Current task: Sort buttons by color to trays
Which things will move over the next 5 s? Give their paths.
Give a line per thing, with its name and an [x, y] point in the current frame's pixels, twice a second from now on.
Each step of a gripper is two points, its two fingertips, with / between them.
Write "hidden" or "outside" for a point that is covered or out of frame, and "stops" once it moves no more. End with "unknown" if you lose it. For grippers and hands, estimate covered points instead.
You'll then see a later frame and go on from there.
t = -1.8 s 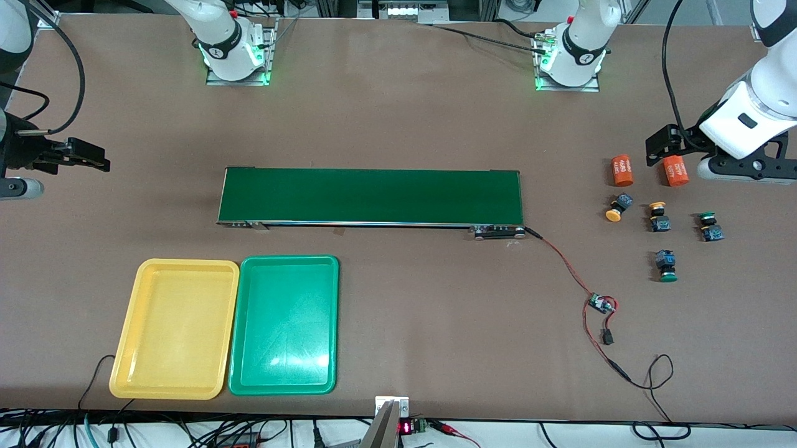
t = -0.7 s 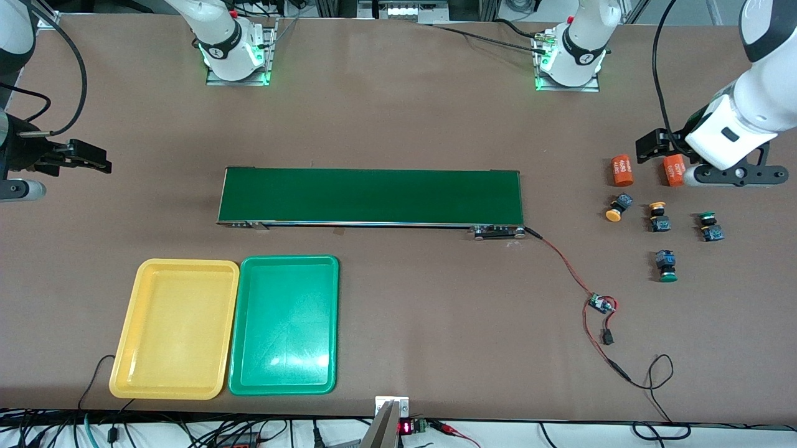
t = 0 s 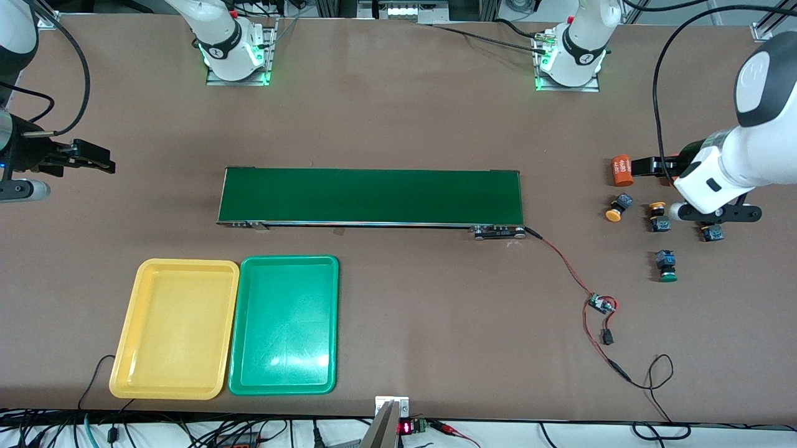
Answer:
orange cylindrical battery: [621, 171] [621, 171] [621, 171] [621, 171] [622, 170] [624, 169] hidden hidden [494, 168] [484, 180] [474, 191]
robot's left gripper: [634, 171]/[679, 172] [629, 177]/[670, 176] [618, 165]/[652, 165] [618, 178]/[649, 180] [611, 176]/[639, 177] [616, 169]/[632, 170] [631, 178]/[650, 183] [576, 184]/[589, 198] [491, 162]/[497, 179] [479, 181]/[480, 198] [476, 182]/[477, 203]

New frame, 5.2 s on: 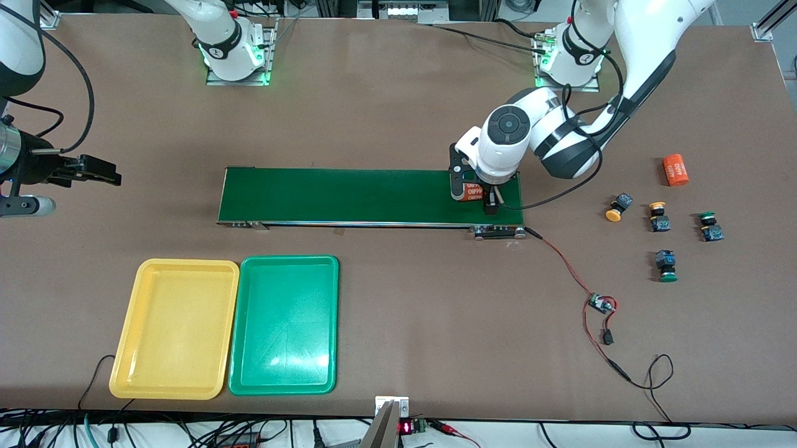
orange cylindrical battery: [471, 192] [465, 192] [457, 193] [451, 193] [444, 193] [437, 193] [430, 193] [423, 193] [416, 193] [409, 193] [402, 193]
green push button: [666, 265] [666, 265] [666, 265] [666, 265] hidden [666, 265] [666, 265] [664, 265] [639, 259] hidden hidden
robot's left gripper: [483, 177]/[486, 206] [517, 154]/[531, 189] [541, 182]/[580, 198] [598, 220]/[641, 222] [630, 248]/[667, 250] [649, 251]/[685, 254] [644, 259]/[679, 262] [645, 258]/[670, 260] [642, 254]/[655, 256] [574, 218]/[587, 223] [505, 190]/[518, 192]
robot's right gripper: [72, 183]/[118, 181] [72, 183]/[118, 181] [72, 183]/[118, 181] [72, 183]/[118, 181] [72, 183]/[118, 181] [72, 183]/[118, 181] [72, 183]/[118, 181] [72, 183]/[118, 181] [75, 183]/[121, 182] [85, 188]/[129, 186] [89, 188]/[132, 186]

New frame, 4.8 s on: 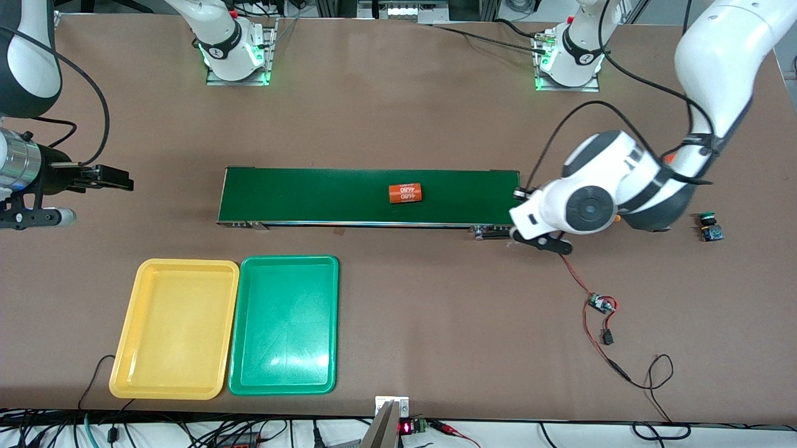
orange cylindrical battery: [405, 193] [399, 193] [391, 193] [384, 193] [377, 193] [370, 193] [362, 193] [355, 192] [347, 192] [340, 192] [332, 192]
green push button: hidden hidden hidden [474, 188] [471, 188] [463, 188] [457, 189] [448, 189] [441, 189] [433, 189] [426, 189]
robot's left gripper: [528, 197]/[541, 200] [486, 182]/[498, 184] [478, 180]/[492, 181] [469, 182]/[502, 183] [488, 194]/[525, 196] [536, 213]/[573, 222] [592, 219]/[628, 227] [605, 190]/[635, 206] [602, 190]/[628, 210] [609, 194]/[626, 208] [612, 198]/[624, 207]
robot's right gripper: [86, 188]/[130, 186] [92, 185]/[135, 183] [92, 184]/[135, 182] [92, 184]/[135, 182] [92, 184]/[136, 182] [102, 182]/[144, 180] [116, 170]/[156, 168] [133, 160]/[171, 160] [173, 154]/[212, 158] [201, 157]/[240, 161] [214, 159]/[252, 160]

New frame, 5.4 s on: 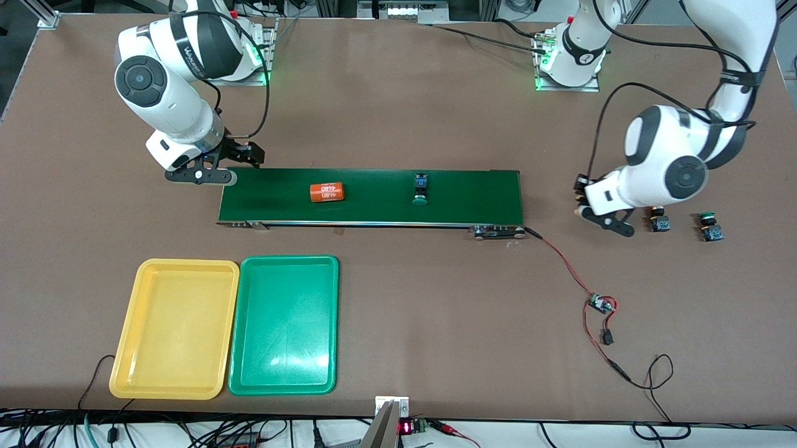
orange cylindrical battery: [326, 192] [318, 192] [311, 192] [304, 192] [296, 192] [288, 192] [280, 192] [273, 192] [266, 192] [258, 192] [251, 191]
green push button: [420, 189] [413, 189] [405, 189] [397, 189] [390, 189] [382, 189] [373, 189] [365, 189] [359, 189] [351, 189] [344, 189]
yellow push button: [587, 197] [530, 190] [491, 188] [480, 190] [473, 189] [464, 188] [457, 188] [448, 188] [441, 188] [434, 188] [427, 188]
yellow push button: [659, 217] [659, 217] [659, 217] [659, 217] [659, 217] [659, 217] hidden hidden [659, 217] [658, 217] [639, 214]
robot's left gripper: [575, 191]/[589, 197] [506, 175]/[520, 177] [476, 178]/[490, 179] [471, 179]/[492, 180] [490, 190]/[523, 189] [564, 209]/[599, 207] [626, 219]/[661, 220] [635, 216]/[669, 217] [641, 220]/[675, 220] [644, 221]/[665, 222] [645, 222]/[660, 223]
robot's right gripper: [218, 164]/[255, 165] [216, 165]/[253, 167] [216, 167]/[254, 169] [224, 173]/[261, 174] [223, 173]/[261, 175] [222, 173]/[260, 175] [252, 171]/[289, 172] [280, 173]/[315, 178] [276, 177]/[312, 182] [275, 179]/[310, 184] [299, 170]/[333, 174]

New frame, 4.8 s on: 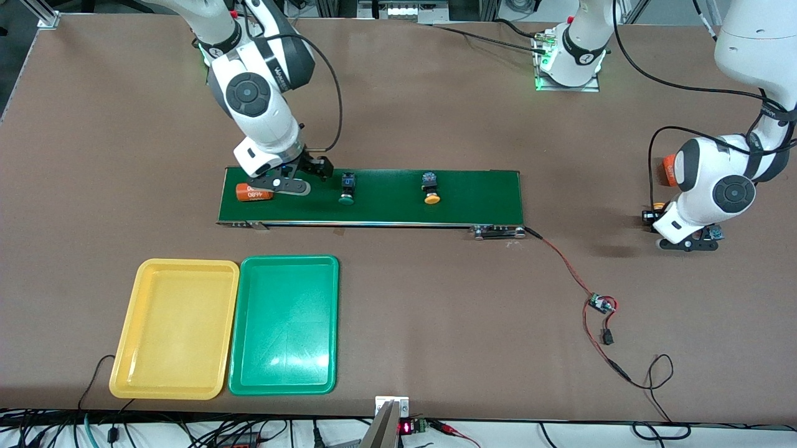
orange cylindrical battery: [254, 192] [246, 191] [238, 190] [231, 190] [225, 190] [214, 192] hidden hidden hidden hidden [188, 213]
green push button: [347, 189] [340, 189] [332, 189] [325, 188] [318, 188] [283, 204] [239, 251] [251, 267] [267, 278] stops
yellow push button: [430, 188] [422, 188] [415, 188] [408, 188] [402, 188] [393, 188] [386, 188] [378, 188] [371, 188] [364, 188] [358, 188]
yellow push button: [658, 217] [612, 211] [562, 203] [503, 191] [489, 188] [485, 195] [479, 195] [472, 195] [465, 195] [458, 195] [451, 195]
robot's left gripper: [648, 223]/[663, 223] [625, 221]/[640, 222] [541, 206]/[554, 207] [490, 197]/[503, 198] [478, 194]/[491, 195] [475, 197]/[493, 198] [491, 202]/[523, 204] [559, 217]/[596, 219] [641, 217]/[679, 220] [671, 195]/[708, 198] [670, 171]/[703, 172]
robot's right gripper: [288, 174]/[323, 178] [311, 169]/[345, 171] [312, 173]/[346, 173] [313, 178]/[341, 179] [317, 183]/[329, 183] [284, 206]/[297, 207] [232, 248]/[245, 250] [255, 272]/[268, 273] [253, 276]/[273, 277] [245, 259]/[280, 260] [250, 199]/[285, 201]

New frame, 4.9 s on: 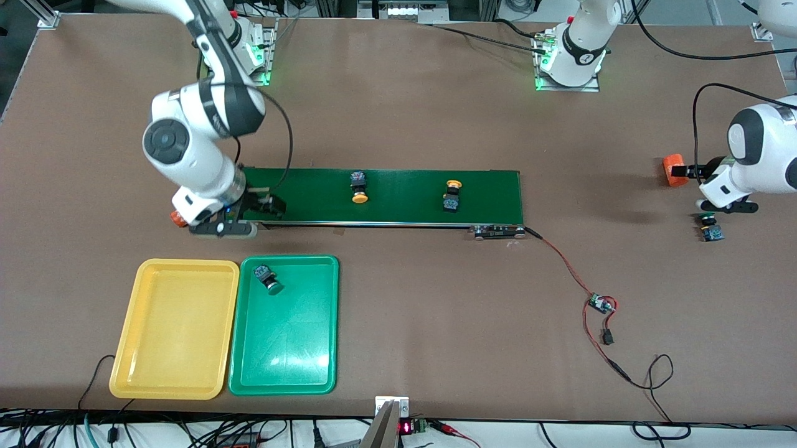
orange cylindrical battery: [675, 169] [674, 172] [673, 175] [603, 191] [540, 201] [505, 198] [492, 194] [477, 192] [469, 192] [461, 192] [456, 192]
yellow push button: [359, 188] [351, 188] [344, 188] [337, 188] [330, 188] [322, 190] [302, 205] [258, 235] [227, 259] [196, 282] [177, 296]
yellow push button: [452, 195] [444, 195] [436, 195] [429, 195] [422, 195] [416, 195] [409, 195] [401, 194] [393, 194] [386, 194] [381, 194]
robot's left gripper: [672, 171]/[706, 172] [664, 170]/[686, 170] [664, 175]/[681, 176] [603, 194]/[620, 199] [527, 186]/[543, 196] [500, 189]/[511, 205] [490, 186]/[494, 204] [479, 181]/[482, 202] [493, 179]/[500, 212] [561, 189]/[588, 219] [649, 203]/[690, 214]
robot's right gripper: [246, 206]/[281, 207] [277, 180]/[312, 181] [290, 177]/[324, 176] [304, 176]/[337, 175] [306, 177]/[339, 176] [316, 183]/[330, 183] [305, 194]/[321, 195] [243, 229]/[259, 231] [189, 261]/[205, 262] [161, 287]/[177, 287] [154, 291]/[183, 290]

